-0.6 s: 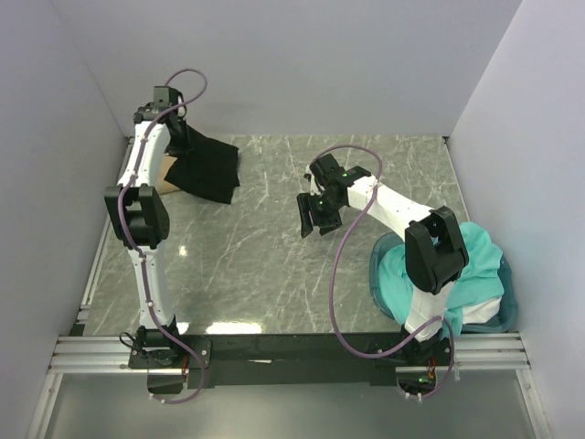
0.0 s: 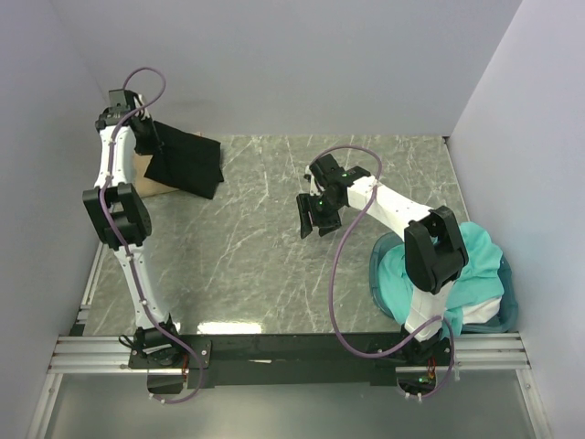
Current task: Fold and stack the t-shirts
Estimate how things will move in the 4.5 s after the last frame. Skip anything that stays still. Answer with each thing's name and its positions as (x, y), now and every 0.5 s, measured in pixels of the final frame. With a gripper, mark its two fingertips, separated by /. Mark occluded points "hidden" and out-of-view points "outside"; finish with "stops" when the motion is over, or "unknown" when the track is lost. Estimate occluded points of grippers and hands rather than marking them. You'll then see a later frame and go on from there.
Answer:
black folded t-shirt: (186, 160) (181, 159) (178, 160) (170, 159) (161, 156) (158, 155) (158, 160) stops
robot's left gripper: (161, 152)/(161, 152) (156, 149)/(156, 149) (155, 149)/(155, 149) (147, 152)/(147, 152) (136, 142)/(136, 142) (133, 142)/(133, 142) (117, 164)/(134, 145) (112, 153)/(138, 135) (201, 203)/(230, 192) (225, 225)/(255, 216)
robot's right gripper: (303, 236)/(319, 234) (302, 239)/(319, 237) (302, 242)/(319, 240) (301, 240)/(318, 238) (301, 241)/(318, 238) (302, 241)/(318, 238) (301, 240)/(318, 238) (303, 230)/(320, 228) (320, 221)/(339, 220) (341, 229)/(360, 232)

